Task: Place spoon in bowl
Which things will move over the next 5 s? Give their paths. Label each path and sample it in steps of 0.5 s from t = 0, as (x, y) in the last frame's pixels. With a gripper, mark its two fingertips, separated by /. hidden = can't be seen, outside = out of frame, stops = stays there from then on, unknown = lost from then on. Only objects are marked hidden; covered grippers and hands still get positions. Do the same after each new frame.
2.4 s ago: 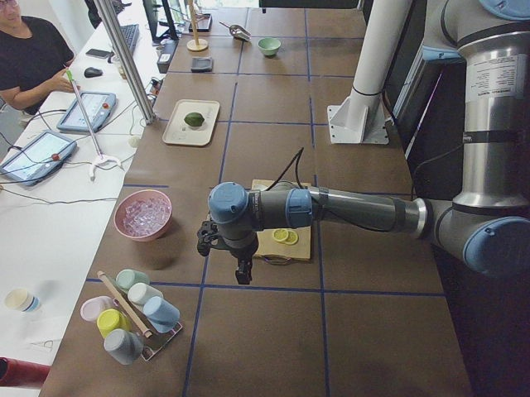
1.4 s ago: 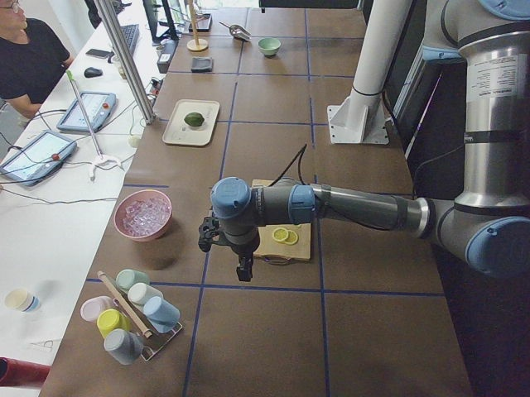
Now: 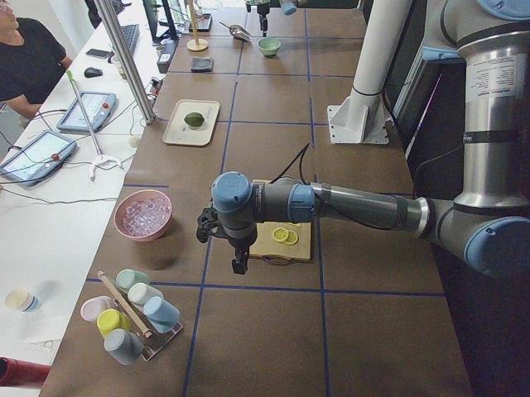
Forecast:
green bowl: (269, 46) (269, 47) (268, 47) (267, 57) (265, 78) (262, 100) (260, 110) (258, 115) stops
left gripper: (239, 273)/(241, 268) (239, 271)/(241, 267) (239, 270)/(242, 265) (240, 270)/(242, 266) (241, 272)/(243, 267) (241, 274)/(244, 269) (241, 271)/(244, 267) (240, 266)/(243, 262) (247, 236)/(250, 232) (254, 205)/(257, 203) (259, 200)/(261, 198)
right gripper: (265, 37)/(265, 34) (266, 40)/(266, 37) (267, 43)/(267, 40) (267, 55)/(267, 51) (266, 75)/(266, 72) (265, 96)/(265, 93) (262, 105)/(263, 101) (259, 107)/(261, 103) (256, 74)/(259, 71) (253, 41)/(257, 38) (253, 41)/(257, 38)

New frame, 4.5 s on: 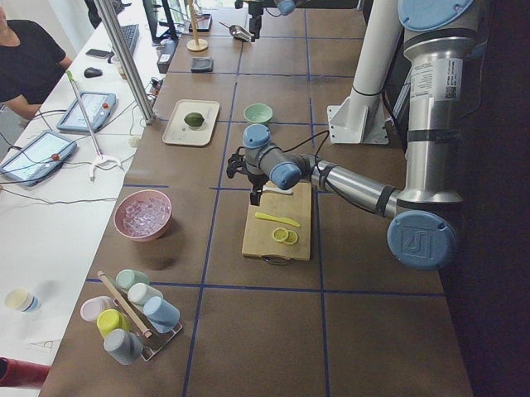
white spoon: (273, 190) (273, 190) (273, 190) (273, 190) (272, 185) (269, 169) (266, 153) (265, 138) (264, 124) (264, 114) (264, 114)
left gripper: (254, 205)/(257, 203) (259, 200)/(261, 198) (263, 195)/(265, 193) (265, 194)/(267, 192) (265, 189)/(267, 187) (263, 173)/(265, 171) (261, 157)/(263, 154) (261, 141)/(262, 138) (260, 125)/(262, 123) (257, 118)/(258, 115) (247, 129)/(247, 126)

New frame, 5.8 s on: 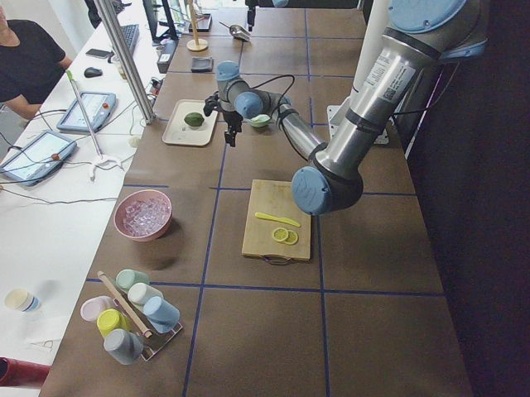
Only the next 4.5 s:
left gripper: (232, 146)/(229, 143) (212, 205)/(214, 201) (193, 262)/(200, 258) (218, 294)/(221, 289) (228, 307)/(230, 301) (229, 309)/(232, 303) (231, 310)/(234, 304) (233, 309)/(236, 303) (236, 307)/(238, 301) (239, 305)/(241, 299)
right gripper: (250, 31)/(252, 28) outside outside (254, 12)/(256, 10) (256, 12)/(258, 9) stops

